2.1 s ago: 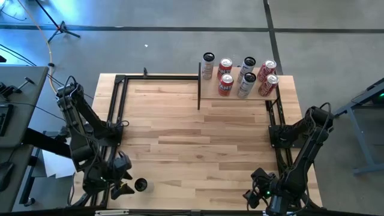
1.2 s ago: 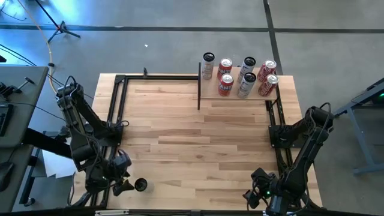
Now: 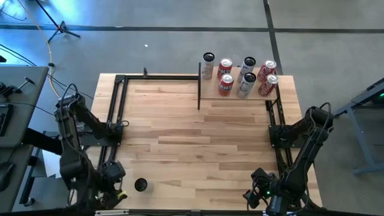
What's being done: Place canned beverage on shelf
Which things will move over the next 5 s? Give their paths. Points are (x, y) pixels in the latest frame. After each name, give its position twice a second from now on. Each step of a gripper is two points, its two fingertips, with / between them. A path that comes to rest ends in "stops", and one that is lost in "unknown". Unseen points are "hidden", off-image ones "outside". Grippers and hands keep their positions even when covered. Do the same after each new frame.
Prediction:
silver can with black lid: (143, 185) (143, 185) (143, 185) hidden hidden hidden hidden hidden hidden (191, 121) (189, 123)
robot's left gripper: (120, 182)/(126, 196) (133, 177)/(138, 193) (139, 174)/(144, 191) (140, 173)/(145, 189) (142, 177)/(144, 187) (142, 178)/(143, 188) (163, 172)/(158, 182) (182, 154)/(177, 163) (198, 136)/(191, 143) (194, 118)/(187, 124) (191, 118)/(185, 124)

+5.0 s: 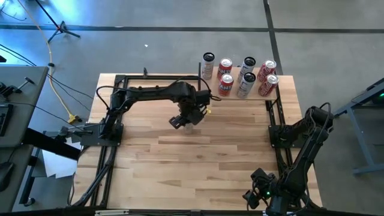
robot's left gripper: (191, 118)/(185, 124) (196, 120)/(190, 127) (192, 123)/(184, 128) (193, 122)/(185, 126) (196, 123)/(187, 128) (196, 123)/(187, 129) (197, 124)/(185, 132) (182, 118)/(173, 132) (147, 110)/(144, 126) (124, 108)/(122, 122) (120, 115)/(116, 127)
robot's right gripper: (244, 196)/(255, 187) (244, 196)/(255, 187) (244, 196)/(255, 187) (244, 196)/(255, 187) (244, 196)/(255, 187) (244, 196)/(255, 187) (244, 196)/(255, 187) (244, 197)/(255, 187) (244, 198)/(254, 188) (244, 197)/(255, 188) (236, 189)/(246, 180)

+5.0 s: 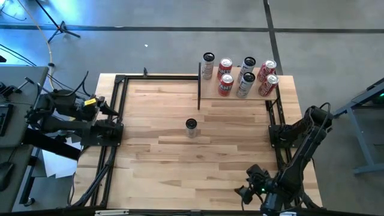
robot's left gripper: (120, 115)/(116, 127) (123, 120)/(120, 131) (127, 122)/(125, 132) stops
robot's right gripper: (236, 189)/(246, 180) (218, 171)/(229, 169) (209, 151)/(221, 153) (199, 133)/(209, 139) (189, 107)/(198, 110) (187, 99)/(196, 103) (186, 107)/(197, 108) (188, 115)/(201, 111) (190, 125)/(203, 121) (191, 143)/(204, 133) (186, 145)/(201, 137)

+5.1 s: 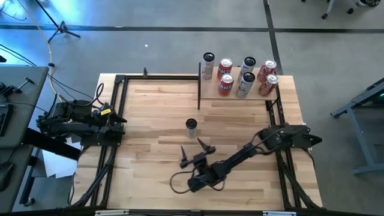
silver can with black lid: (191, 128) (191, 128) (191, 128) (192, 127) (192, 126) (187, 125) (204, 104) (209, 92) (207, 86) (206, 85) (207, 83)
robot's right gripper: (182, 145)/(197, 137) (178, 137)/(193, 131) (181, 137)/(196, 131) (183, 123)/(198, 120) (185, 123)/(194, 122) (182, 120)/(191, 118) (200, 97)/(210, 96) (204, 89)/(214, 90) (201, 82)/(211, 83) (202, 80)/(212, 82) (203, 78)/(213, 79)

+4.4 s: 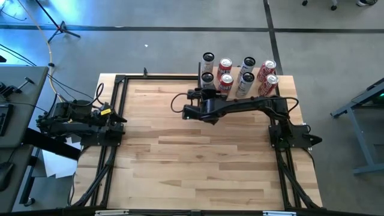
robot's right gripper: (202, 81)/(212, 82) (204, 77)/(213, 79) (203, 77)/(213, 78) (202, 77)/(213, 79) (200, 78)/(213, 80) (199, 82)/(215, 83) (199, 97)/(216, 96) (207, 129)/(224, 125) (219, 169)/(230, 152) (226, 156)/(234, 143) (243, 138)/(246, 130)

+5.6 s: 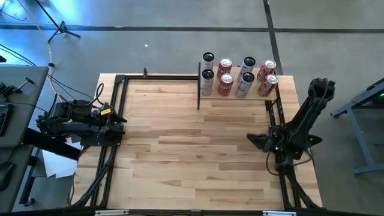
robot's left gripper: (127, 122)/(125, 132) (127, 122)/(125, 132) (127, 122)/(125, 132) (127, 122)/(125, 132) (127, 122)/(125, 132) (127, 122)/(125, 132) (127, 122)/(125, 132) (127, 122)/(125, 132) (127, 122)/(125, 132) (130, 116)/(125, 122) (137, 101)/(133, 115)
robot's right gripper: (248, 136)/(247, 133) (253, 170)/(246, 167) (272, 174)/(259, 154) (265, 163)/(254, 144) (244, 134)/(245, 118) (239, 123)/(242, 109) (238, 124)/(240, 112) stops

